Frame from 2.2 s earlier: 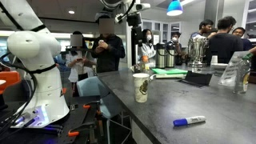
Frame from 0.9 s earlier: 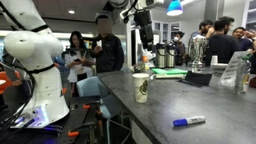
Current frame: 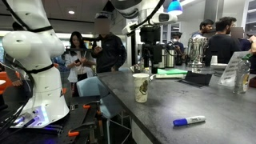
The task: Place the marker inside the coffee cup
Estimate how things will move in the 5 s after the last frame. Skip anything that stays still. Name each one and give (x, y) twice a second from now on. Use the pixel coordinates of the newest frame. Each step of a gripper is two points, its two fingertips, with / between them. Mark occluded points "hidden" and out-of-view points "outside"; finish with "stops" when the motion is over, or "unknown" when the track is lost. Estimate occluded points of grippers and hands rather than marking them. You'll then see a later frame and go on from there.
white marker with blue cap: (189, 121) (189, 121) (189, 121) (189, 121) (189, 121) (189, 121) (190, 120) (197, 116) (198, 112) (192, 123) (189, 132)
gripper: (155, 73)/(147, 68) (170, 86)/(159, 79) (194, 116)/(178, 103) (198, 125)/(181, 110) (193, 127)/(178, 112) (188, 129)/(176, 115) (180, 126)/(177, 121) (192, 120)/(187, 116) (203, 104)/(195, 103) (196, 83)/(189, 84) (188, 79)/(174, 80)

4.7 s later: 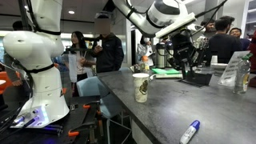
white marker with blue cap: (190, 132) (188, 131) (190, 132) (189, 132) (189, 132) (188, 131) (188, 131) (188, 131) (187, 130) (187, 113) (186, 87)
gripper: (194, 78)/(186, 80) (188, 80)/(170, 79) (195, 92)/(171, 87) (197, 101)/(174, 95) (200, 111)/(176, 102) (202, 122)/(177, 110) (204, 127)/(183, 116) (201, 132)/(186, 123) (198, 131)/(191, 126) (195, 112)/(189, 109) (194, 83)/(188, 82)

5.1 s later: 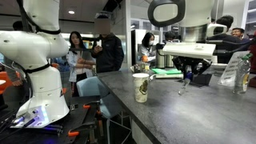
white marker with blue cap: (186, 83) (174, 74) (167, 67) (155, 64) (143, 61) (141, 65) (143, 70) (143, 74) (140, 82) (140, 88) (140, 88)
gripper: (192, 81)/(186, 79) (180, 71)/(175, 70) (172, 63)/(167, 63) (160, 59)/(156, 58) (147, 54)/(143, 54) (145, 57)/(141, 56) (148, 60)/(144, 60) (150, 62)/(145, 62) (151, 63)/(143, 61) (156, 66)/(141, 63) (164, 64)/(150, 61)

